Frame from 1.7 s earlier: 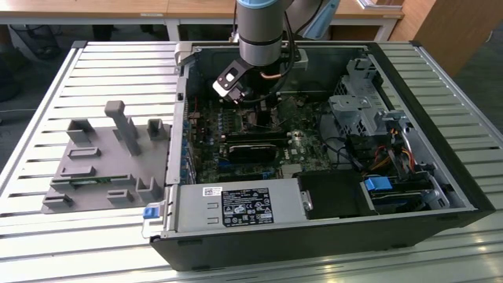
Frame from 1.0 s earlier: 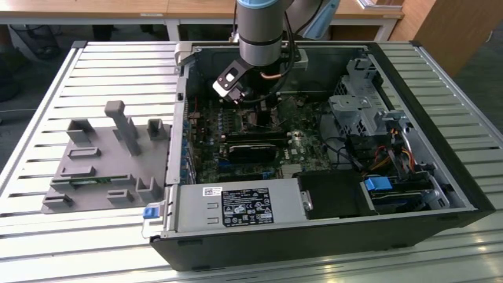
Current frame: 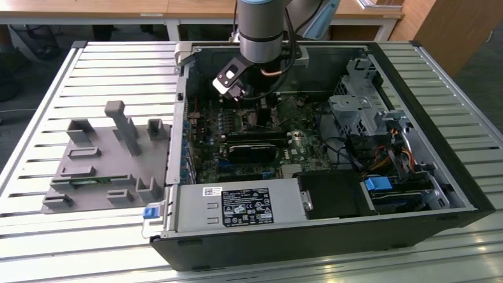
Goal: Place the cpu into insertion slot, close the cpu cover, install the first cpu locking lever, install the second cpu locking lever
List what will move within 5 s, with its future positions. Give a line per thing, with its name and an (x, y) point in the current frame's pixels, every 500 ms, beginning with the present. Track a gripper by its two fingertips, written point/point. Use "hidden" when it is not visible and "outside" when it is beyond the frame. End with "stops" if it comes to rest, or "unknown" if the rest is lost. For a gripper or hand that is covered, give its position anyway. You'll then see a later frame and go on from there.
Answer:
gripper: (262, 127)/(260, 111) (262, 126)/(260, 112) (261, 122)/(260, 114) (261, 118)/(261, 117) (261, 117)/(261, 117) (261, 116)/(261, 116) (261, 116)/(261, 115) (261, 115)/(261, 115) (261, 114)/(261, 114) (261, 112)/(261, 112) (261, 108)/(261, 108)

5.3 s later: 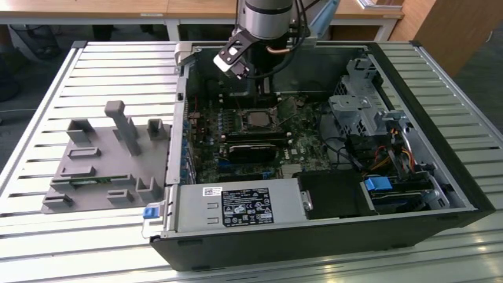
gripper: (261, 106)/(261, 106) (262, 101)/(262, 101) (262, 103)/(262, 102) (263, 107)/(263, 107) (269, 107)/(269, 107) (272, 107)/(272, 107) (275, 108)/(275, 107) (277, 107)/(277, 107) (279, 105)/(279, 105) (283, 104)/(283, 104) (289, 103)/(289, 103)

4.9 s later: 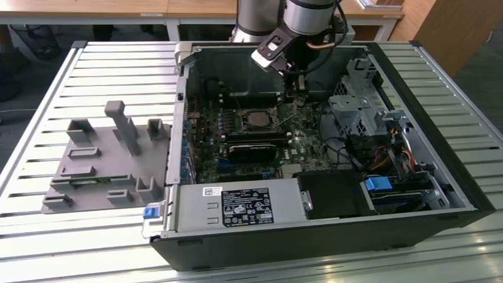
gripper: (288, 104)/(288, 104) (292, 103)/(292, 103) (296, 102)/(296, 102) (297, 102)/(297, 102) (300, 102)/(300, 101) (302, 102)/(302, 102) (304, 103)/(304, 102) (304, 104)/(304, 104) (304, 105)/(304, 105) stops

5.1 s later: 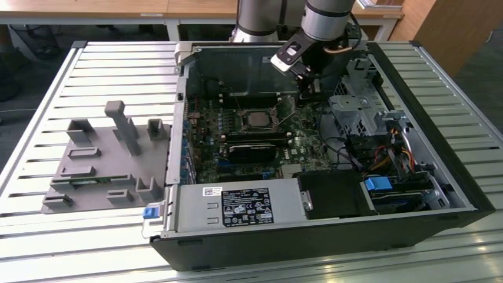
metal CPU socket cover: (285, 109) (282, 108) (279, 107) (274, 106) (266, 110) (261, 114) (258, 119) stops
gripper: (300, 106)/(300, 105) (296, 106)/(296, 106) (291, 106)/(291, 106) (285, 106)/(285, 106) (280, 107)/(280, 107) (275, 107)/(275, 107) (271, 108)/(271, 108) (267, 108)/(267, 108) stops

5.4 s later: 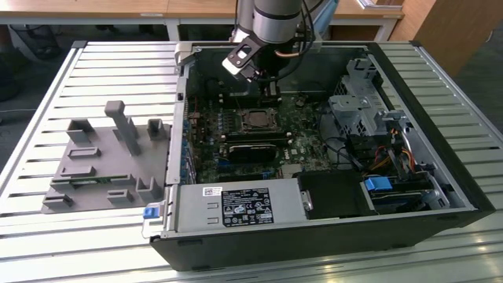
gripper: (264, 108)/(264, 108) (264, 107)/(264, 107) (265, 103)/(265, 103) (265, 100)/(265, 100) stops

